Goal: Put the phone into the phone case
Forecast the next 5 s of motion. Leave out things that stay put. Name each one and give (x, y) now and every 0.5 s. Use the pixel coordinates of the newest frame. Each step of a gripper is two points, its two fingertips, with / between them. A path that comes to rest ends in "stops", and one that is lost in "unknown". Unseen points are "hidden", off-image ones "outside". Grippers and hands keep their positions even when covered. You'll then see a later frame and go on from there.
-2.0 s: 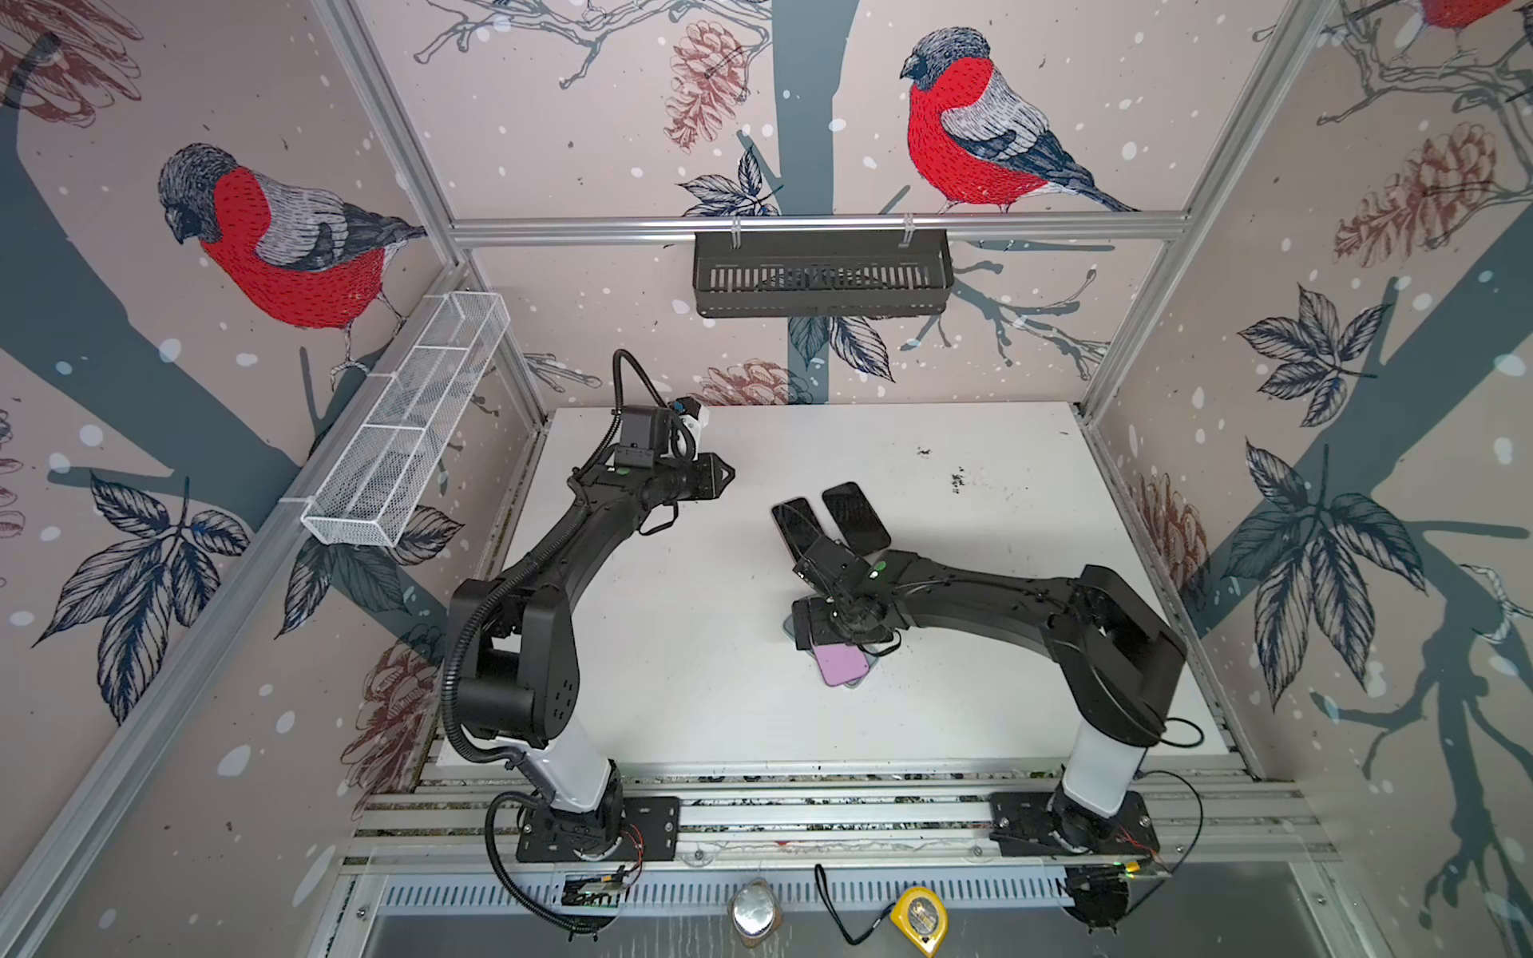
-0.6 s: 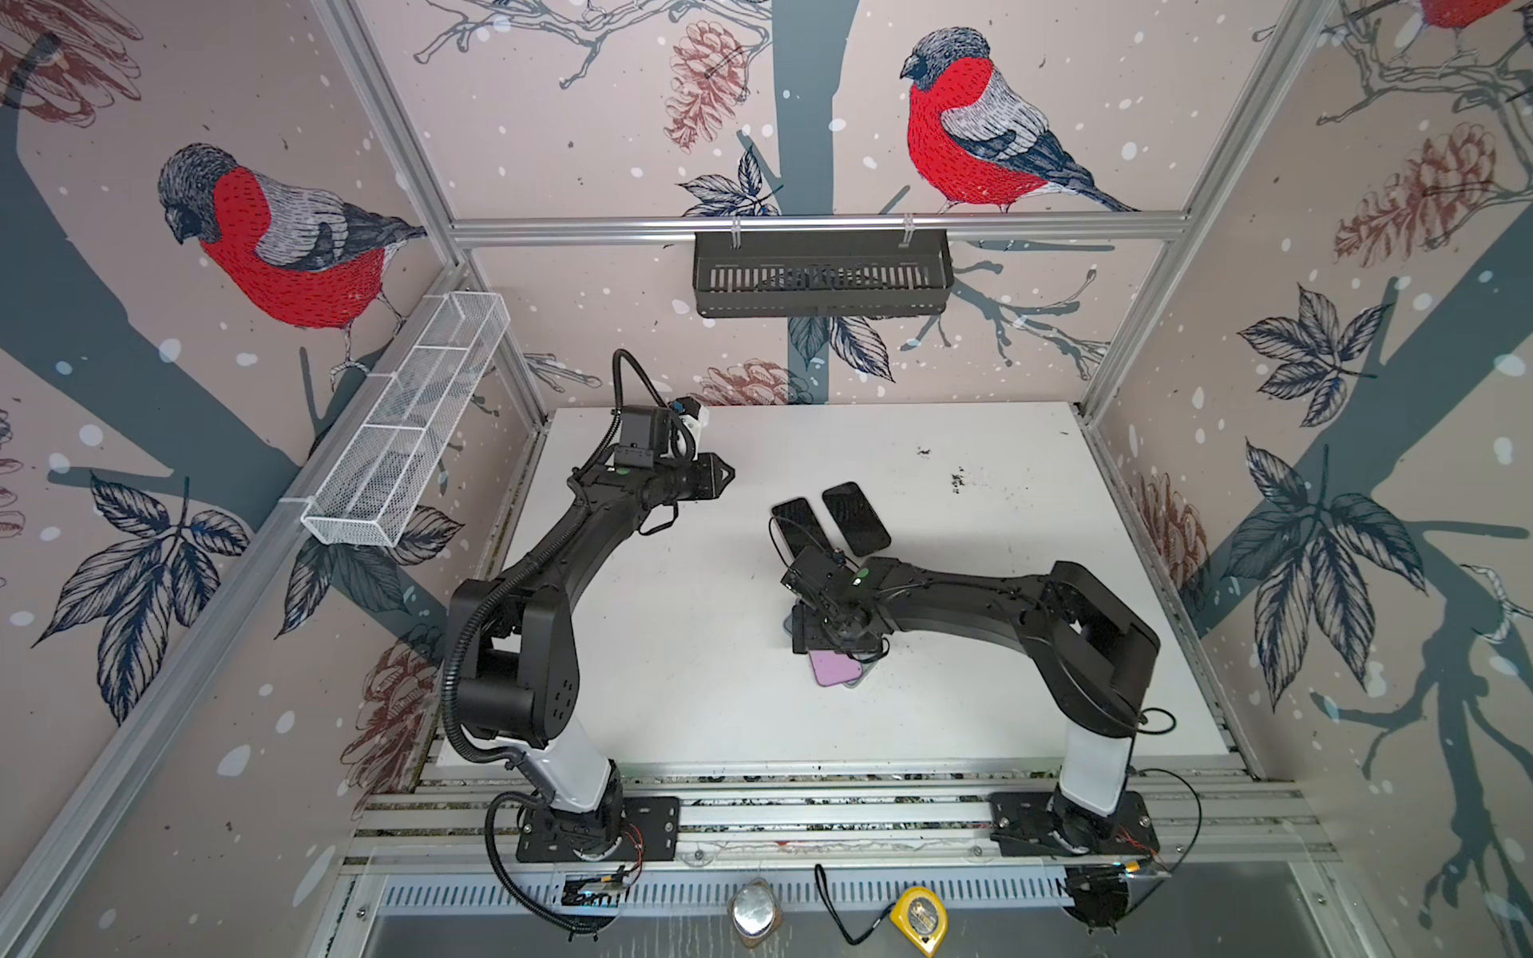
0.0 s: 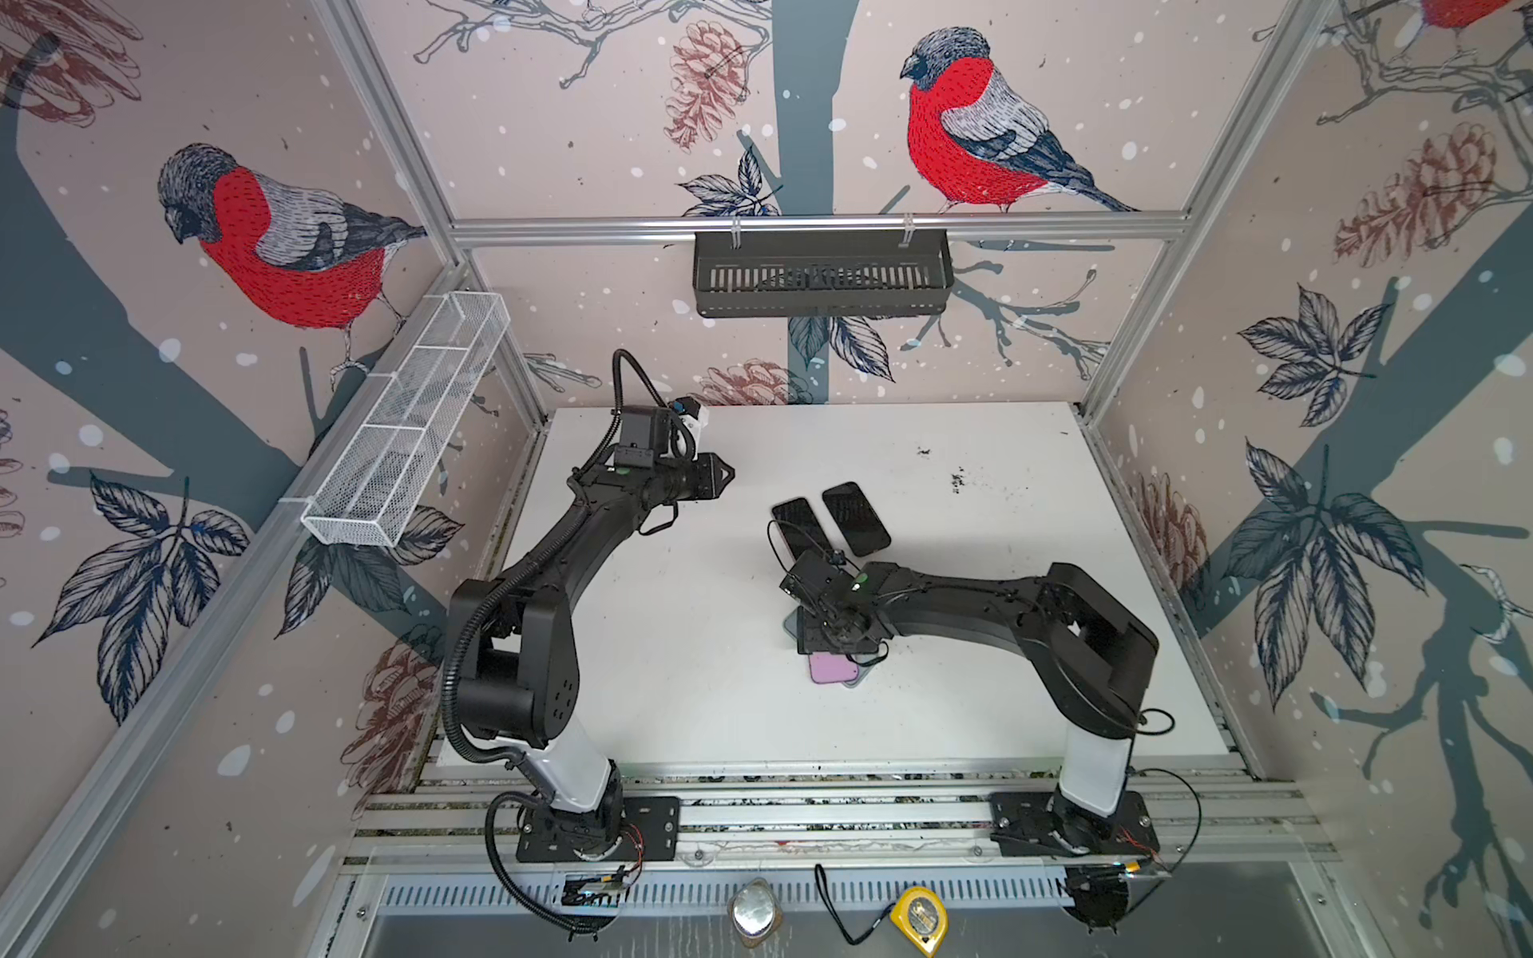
pink phone with black screen: (829, 647) (847, 615) (868, 580) (866, 596) (876, 619) (862, 634) (850, 620) (800, 588) (803, 650) (819, 662) (821, 657)
robot's left gripper: (722, 473)/(734, 473) (728, 475)/(740, 475) (828, 490)/(838, 490) (857, 546)/(867, 545) (839, 565)/(850, 565) (842, 592)/(852, 592) (847, 595)/(852, 595) (800, 570)/(805, 576) (802, 687)/(801, 694) (817, 701)/(815, 703) (821, 703)/(819, 705)
robot's right gripper: (807, 641)/(850, 640) (817, 612)/(860, 605) (847, 587)/(887, 571) (853, 617)/(890, 590) (856, 648)/(890, 615) (844, 653)/(877, 618) (840, 651)/(885, 604) (886, 576)/(927, 560) (865, 605)/(875, 597) (858, 616)/(866, 613) (843, 629)/(842, 627)

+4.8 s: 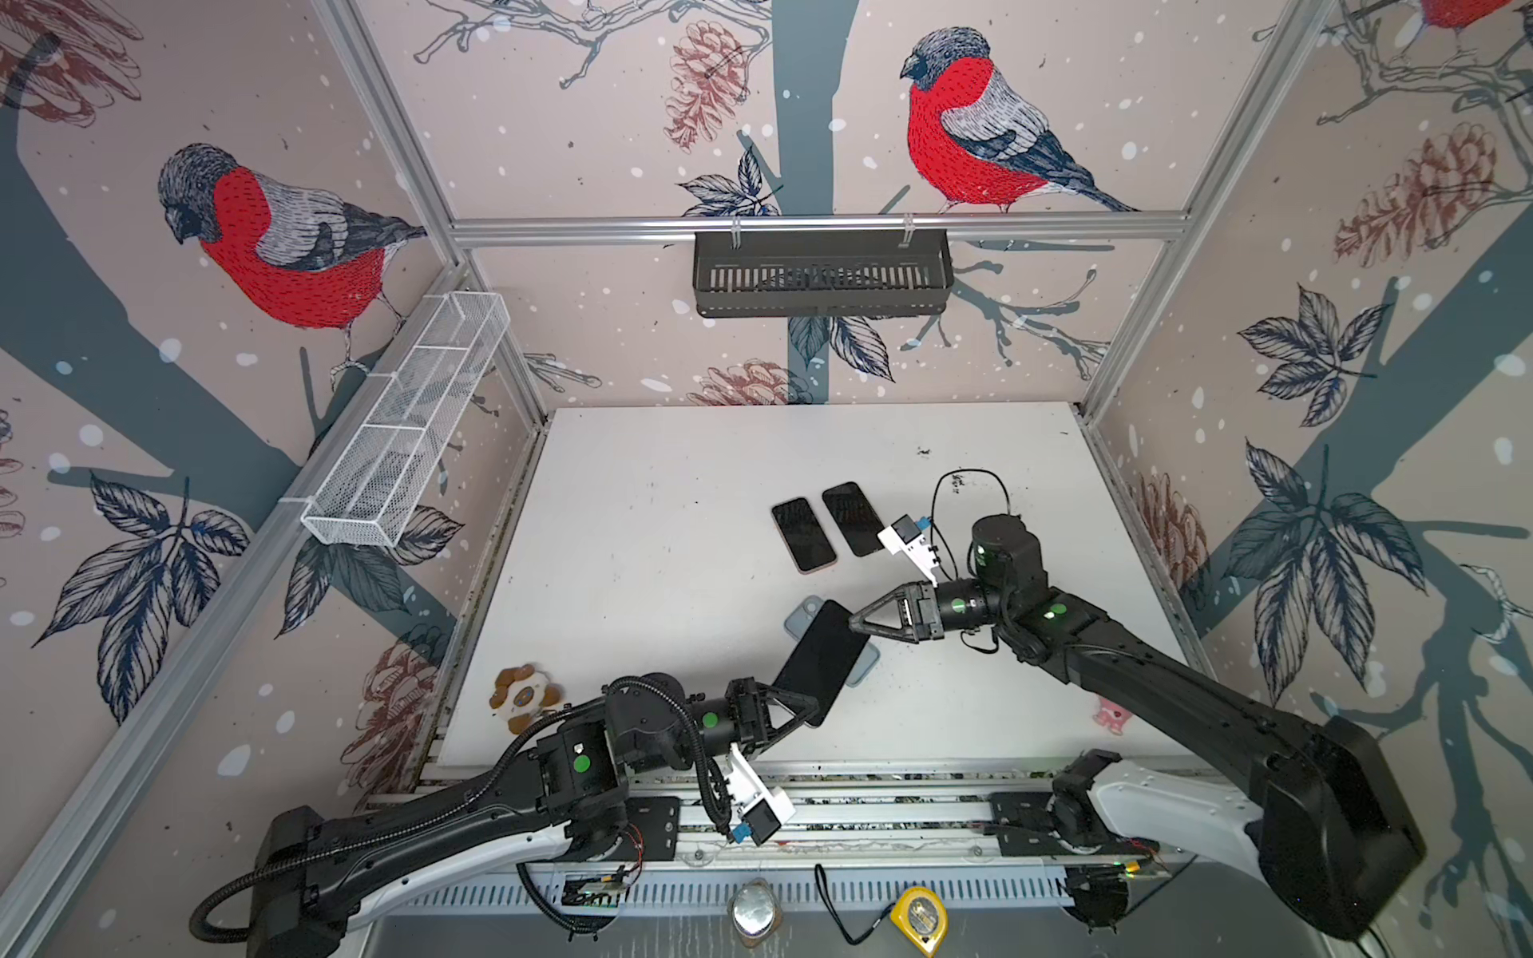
pink phone with black screen: (819, 661) (823, 652) (831, 627) (866, 544) (883, 509) (884, 531) (884, 541) (875, 526) (836, 513) (846, 558) (848, 575)
robot's left gripper: (817, 704)/(815, 707) (822, 702)/(821, 704) (819, 705)/(815, 717) (752, 553)/(813, 614) (742, 537)/(802, 562) (824, 545)/(849, 566) (840, 556)/(855, 573) (856, 563)/(857, 564) (808, 530)/(811, 533) (809, 569)/(810, 572) (809, 584)/(810, 587)
robot's right gripper: (851, 623)/(854, 621) (839, 627)/(837, 627) (847, 598)/(847, 598) (887, 489)/(890, 489) (885, 522)/(888, 521) (906, 518)/(908, 516) (909, 526)/(910, 523) (912, 522)/(913, 519) (926, 547)/(934, 533) (924, 568)/(925, 558) (910, 583)/(907, 572)

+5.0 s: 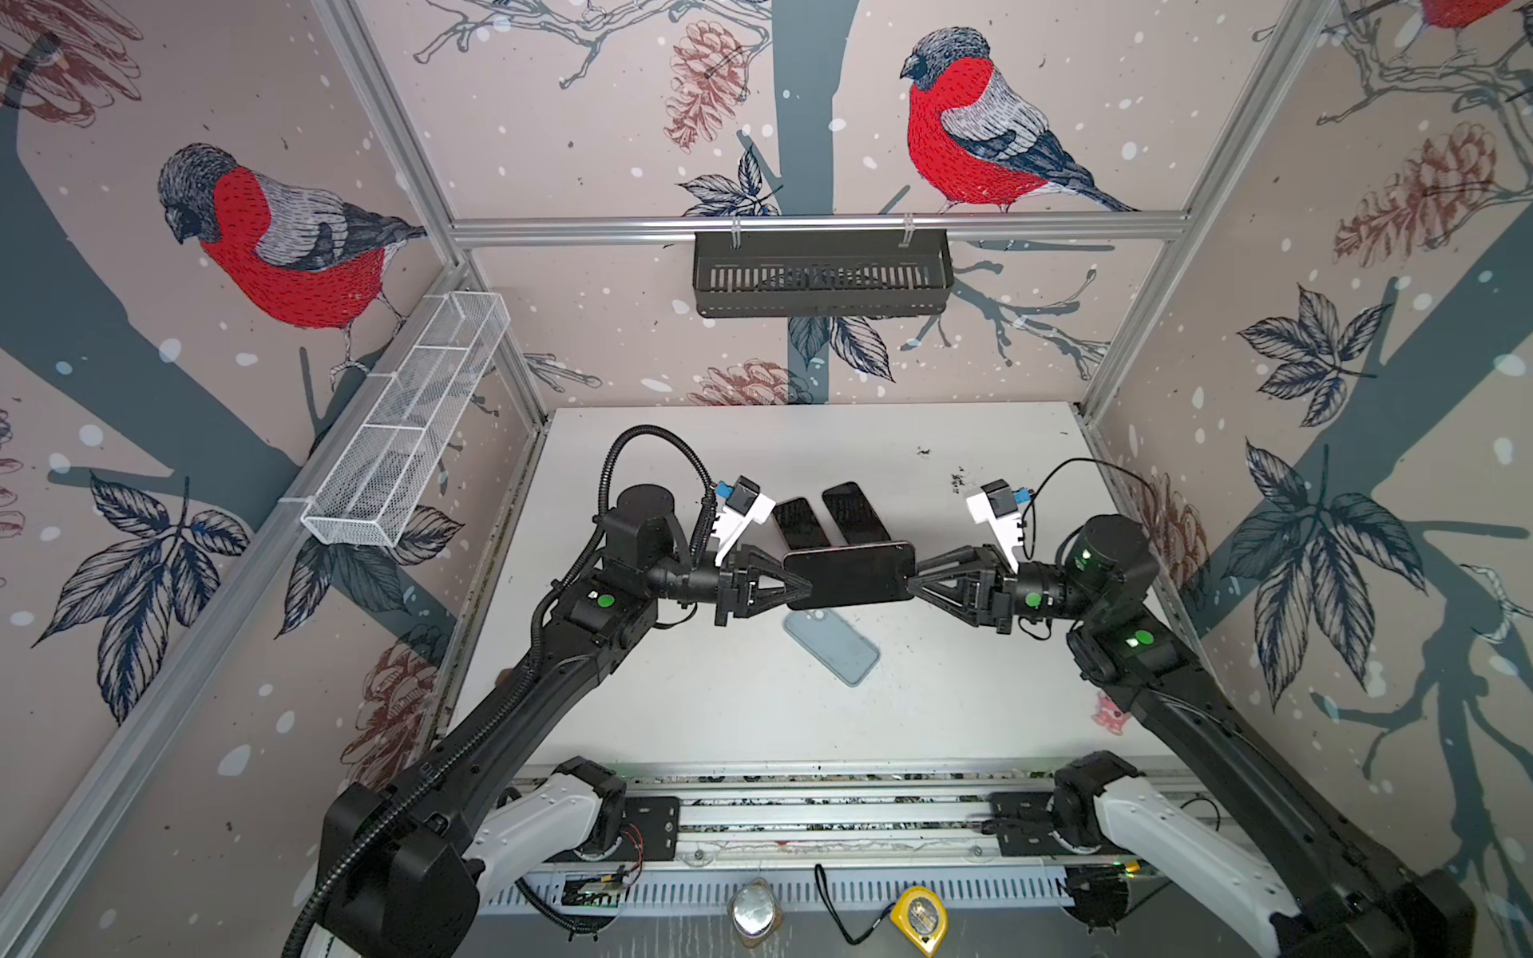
pink phone with black screen: (848, 575) (850, 581) (852, 586) (908, 533) (949, 542) (947, 549) (927, 581) (878, 599) (842, 618) (830, 639) (836, 639)
light blue phone case: (831, 639) (831, 639) (831, 639) (831, 639) (831, 639) (831, 639) (812, 638) (798, 647) (793, 649) (795, 650) (812, 654)
robot's left gripper: (809, 584)/(810, 587) (811, 588)/(811, 591) (811, 594)/(811, 597) (795, 551)/(809, 565) (797, 577)/(813, 583) (791, 601)/(803, 606) (778, 609)/(779, 609) (740, 644)/(756, 646) (742, 628)/(762, 626) (746, 641)/(765, 639) (771, 646)/(790, 643)
robot's right gripper: (910, 583)/(907, 572) (898, 588)/(895, 580) (896, 588)/(894, 583) (932, 543)/(932, 542) (977, 552)/(980, 552) (974, 559)/(977, 559) (960, 585)/(963, 585) (903, 602)/(905, 603) (865, 617)/(868, 619) stops

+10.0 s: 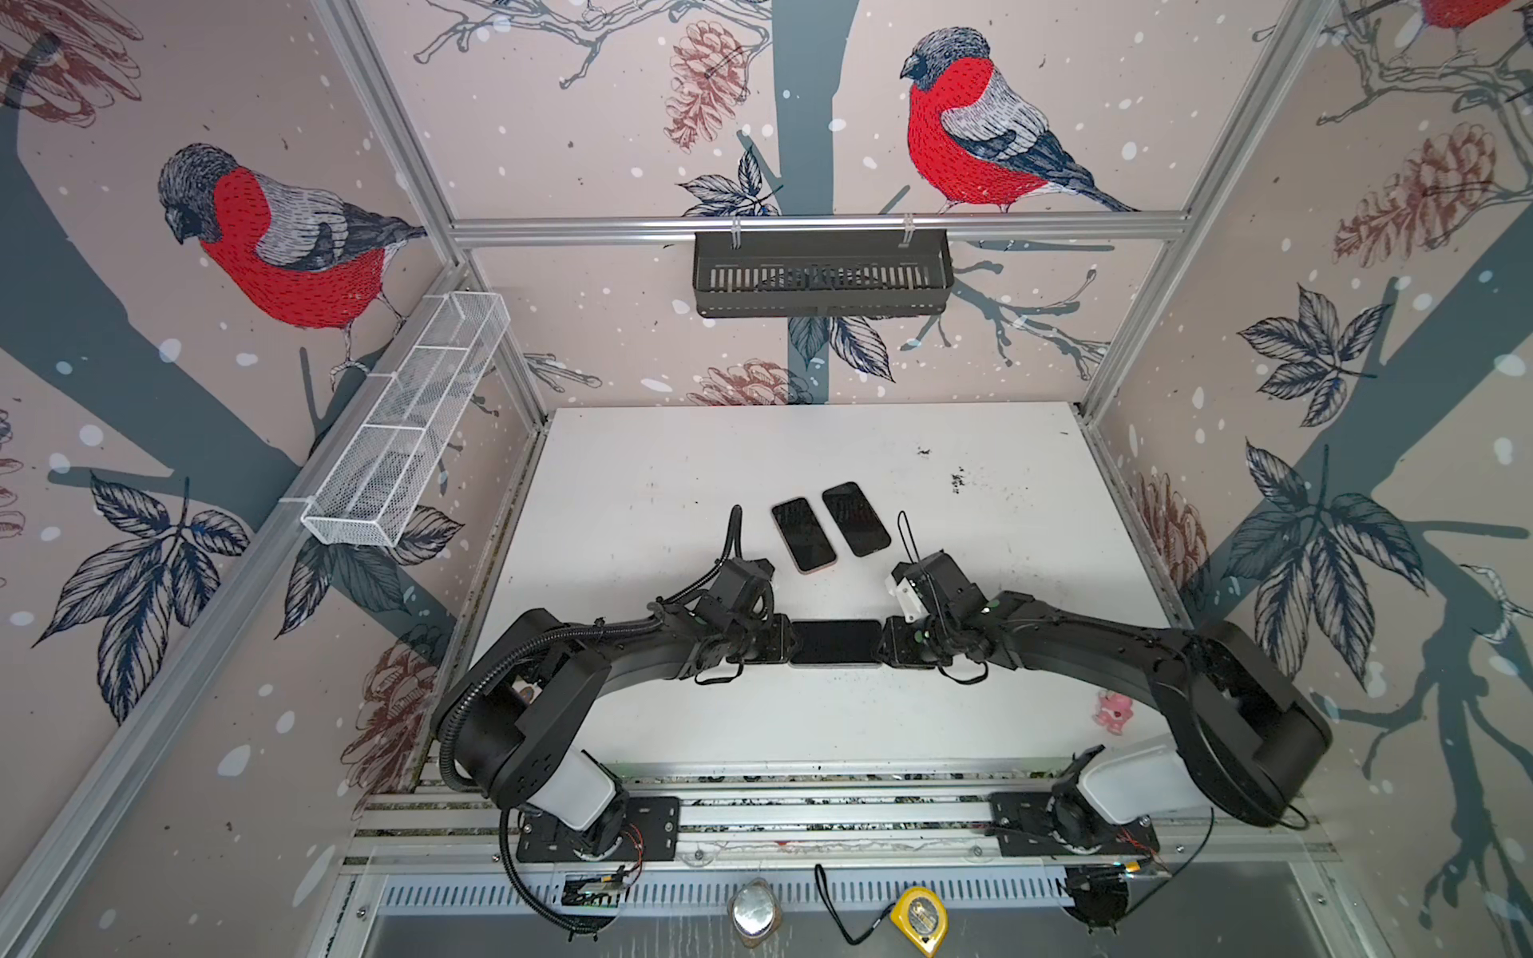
robot's left gripper: (785, 646)/(801, 645) (786, 644)/(802, 643) (779, 644)/(795, 644) (783, 647)/(800, 649) (784, 652)/(801, 654) (784, 657)/(801, 659) (785, 656)/(801, 658) (784, 656)/(800, 658) (784, 655)/(801, 658) (784, 655)/(801, 657) (771, 670)/(788, 674)
robot's right gripper: (871, 654)/(883, 655) (869, 657)/(879, 658) (879, 641)/(892, 642) (877, 648)/(889, 648) (871, 655)/(882, 655) (871, 655)/(880, 655) (872, 658)/(880, 658) (873, 660)/(880, 660) (873, 660)/(880, 660) (876, 658)/(881, 658) (897, 613)/(903, 614)

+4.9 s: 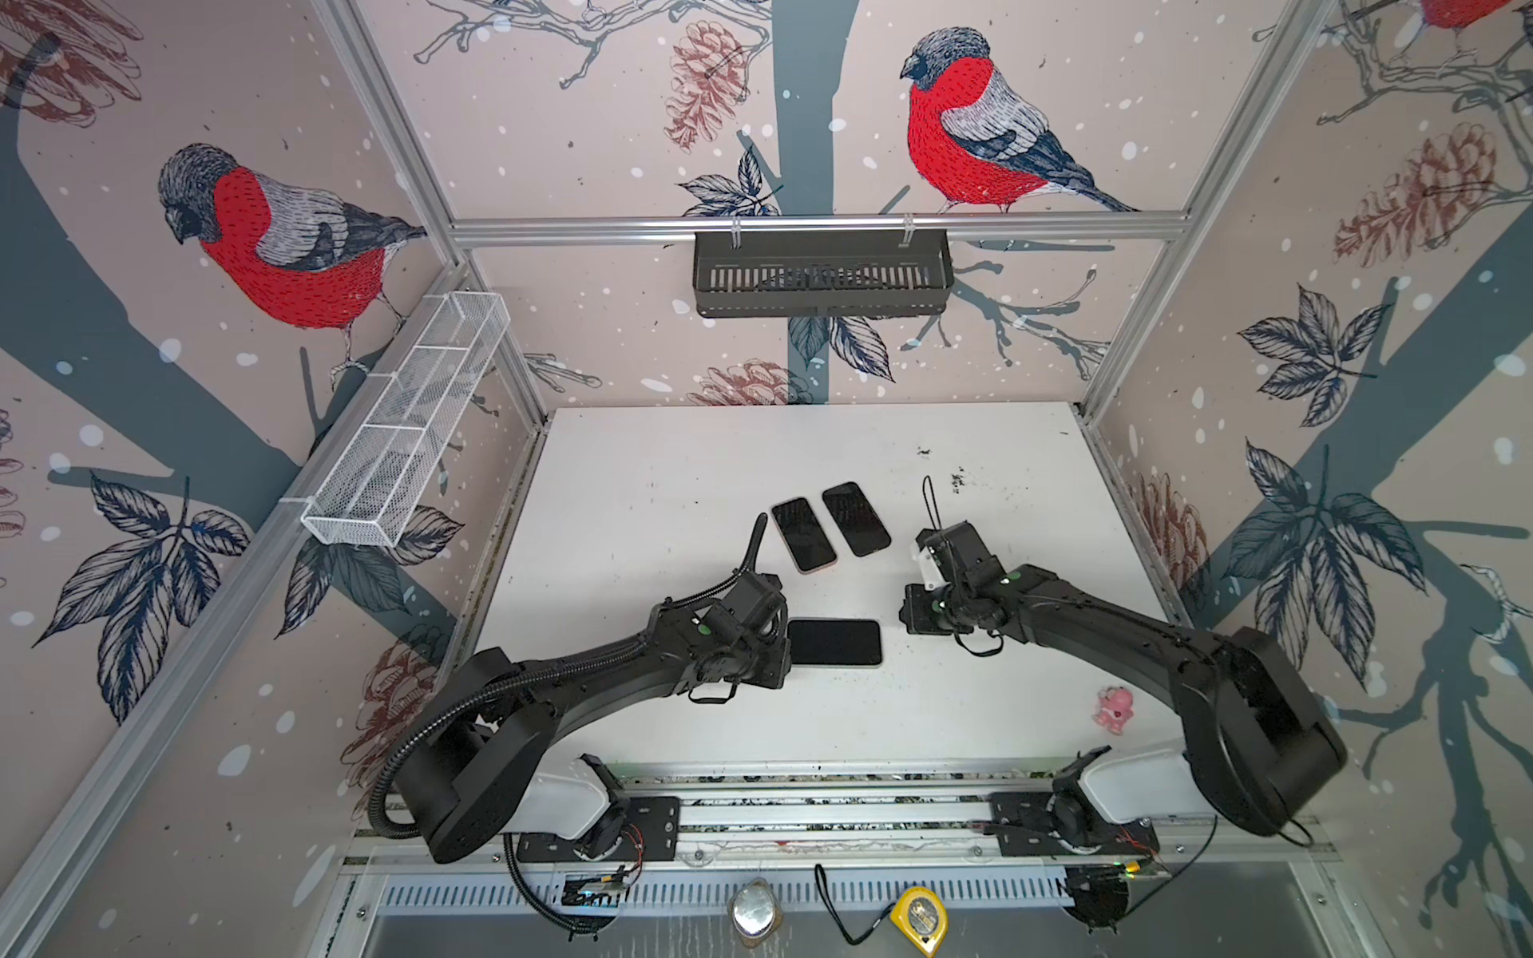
robot's right gripper: (899, 617)/(904, 617) (875, 613)/(879, 614) (876, 659)/(881, 659) (870, 658)/(877, 657) (859, 666)/(866, 665) (858, 669)/(864, 668) (863, 676)/(870, 675) stops

